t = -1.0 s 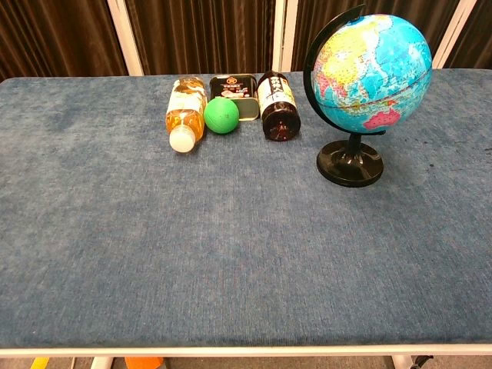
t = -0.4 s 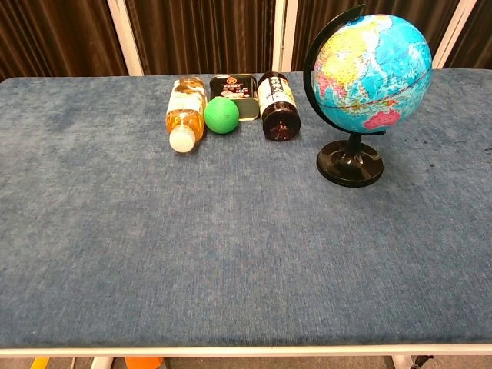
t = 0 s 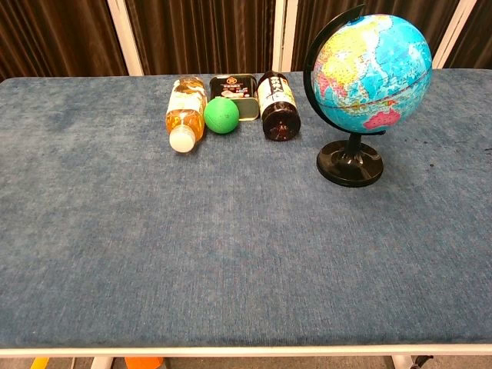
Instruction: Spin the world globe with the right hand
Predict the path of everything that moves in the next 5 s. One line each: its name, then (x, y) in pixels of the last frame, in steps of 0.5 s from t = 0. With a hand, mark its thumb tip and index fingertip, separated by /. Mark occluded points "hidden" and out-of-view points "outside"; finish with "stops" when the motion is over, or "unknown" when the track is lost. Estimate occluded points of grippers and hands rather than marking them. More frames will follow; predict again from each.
black five-fingered robot hand: outside (485, 38)/(466, 28) (454, 38)/(419, 27) (454, 21)/(421, 8) (468, 48)/(435, 39) (457, 39)/(424, 30) (448, 32)/(412, 20) (468, 46)/(436, 38) (454, 44)/(420, 35) (444, 35)/(408, 25) (467, 52)/(433, 43)

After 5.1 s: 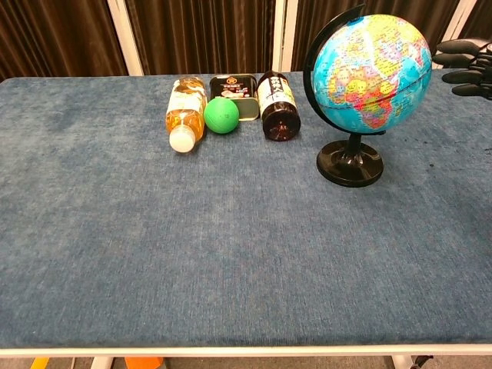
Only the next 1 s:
black five-fingered robot hand: (471, 55)/(438, 47) (461, 44)/(429, 35) (456, 34)/(422, 24)

